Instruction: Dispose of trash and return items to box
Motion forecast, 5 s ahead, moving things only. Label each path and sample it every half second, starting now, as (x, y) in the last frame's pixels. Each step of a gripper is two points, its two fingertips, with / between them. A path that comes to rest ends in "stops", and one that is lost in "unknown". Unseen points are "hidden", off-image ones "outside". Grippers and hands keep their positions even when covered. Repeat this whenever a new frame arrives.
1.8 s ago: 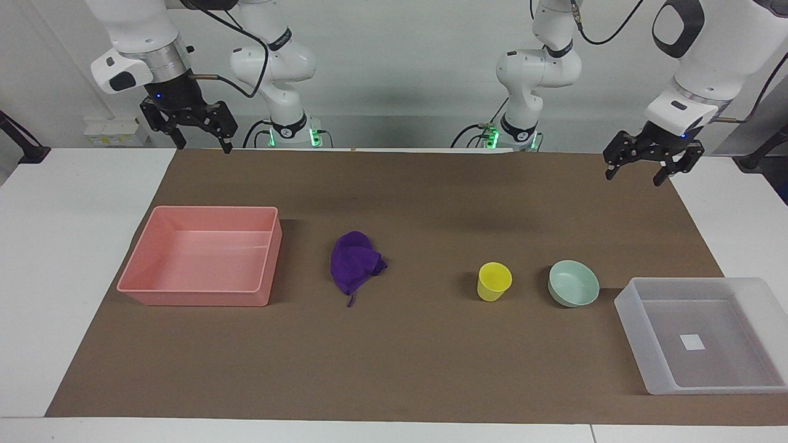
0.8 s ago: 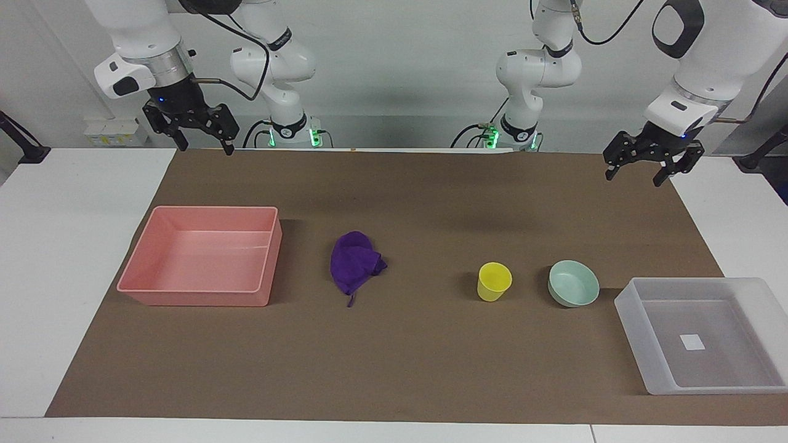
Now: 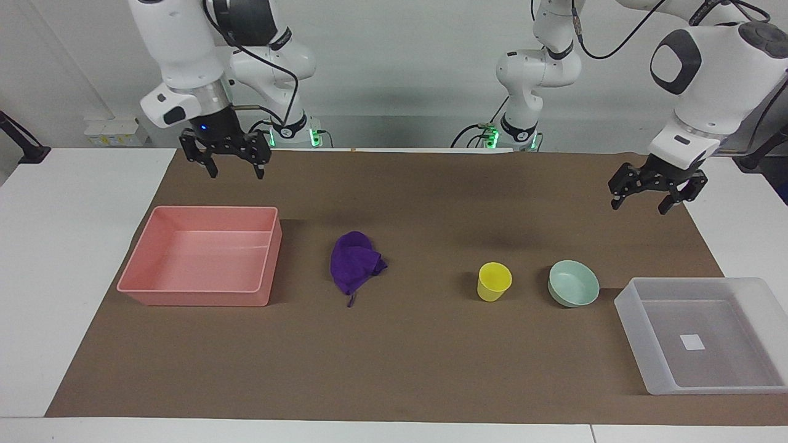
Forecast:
purple cloth: (356, 261) (356, 261) (356, 264) (357, 270) (356, 270) (348, 259) (279, 247) (205, 244) (216, 256) (224, 260) (225, 259)
mint green bowl: (574, 283) (574, 283) (574, 283) (574, 283) (574, 283) (574, 283) (577, 279) (587, 275) (641, 298) (703, 325) (717, 337)
robot's left gripper: (612, 230)/(654, 234) (602, 264)/(641, 267) (588, 273)/(625, 274) (587, 274)/(621, 272) (578, 280)/(608, 274) (583, 283)/(593, 280) (590, 277)/(591, 277) (627, 278)/(628, 278) (702, 308)/(703, 307) (741, 324)/(741, 323) (723, 332)/(724, 332)
robot's right gripper: (272, 211)/(313, 210) (328, 256)/(363, 253) (335, 265)/(368, 261) (347, 267)/(357, 265) (347, 257)/(351, 257) (320, 227)/(325, 227) (227, 214)/(232, 214) (200, 248)/(205, 248) (214, 254)/(221, 253) (194, 247)/(229, 248) (206, 213)/(245, 218)

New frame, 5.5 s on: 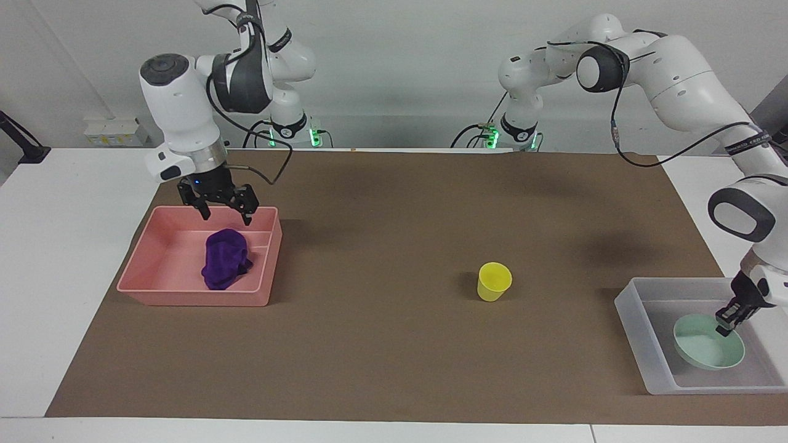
mint green bowl: (709, 342) (689, 338) stops
yellow cup: (494, 282) (494, 282) (494, 282) (494, 282) (494, 282) (496, 281) (532, 279) (623, 281) (679, 296) (692, 315) (689, 323)
robot's left gripper: (705, 328)/(707, 327) (701, 325)/(726, 315) (660, 285)/(700, 283) (547, 272)/(586, 276) (492, 270)/(528, 275) (502, 284)/(511, 285) (536, 281)/(538, 281) (646, 280)/(648, 280) (701, 295)/(703, 295) (707, 316)/(709, 316) (705, 325)/(706, 325)
robot's right gripper: (175, 162)/(217, 169) (167, 144)/(211, 150) (173, 148)/(215, 153) (174, 150)/(217, 155) stops

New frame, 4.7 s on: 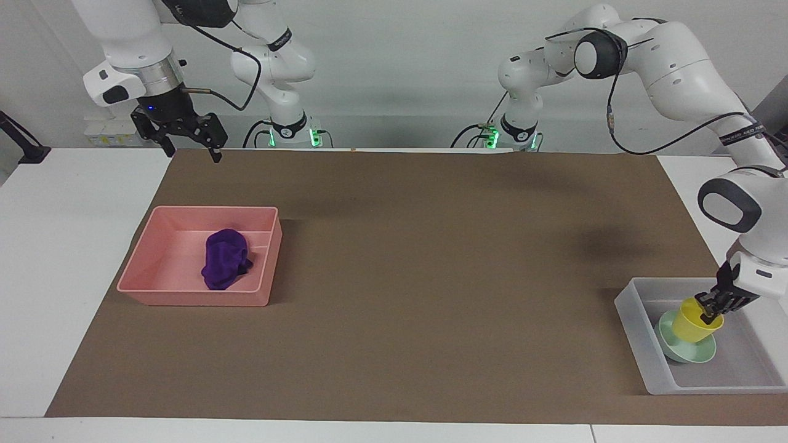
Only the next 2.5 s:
robot's left gripper: (710, 321)/(711, 321) (698, 325)/(700, 325) (692, 324)/(714, 321) (672, 290)/(717, 293) (618, 232)/(662, 240) (595, 198)/(640, 205)

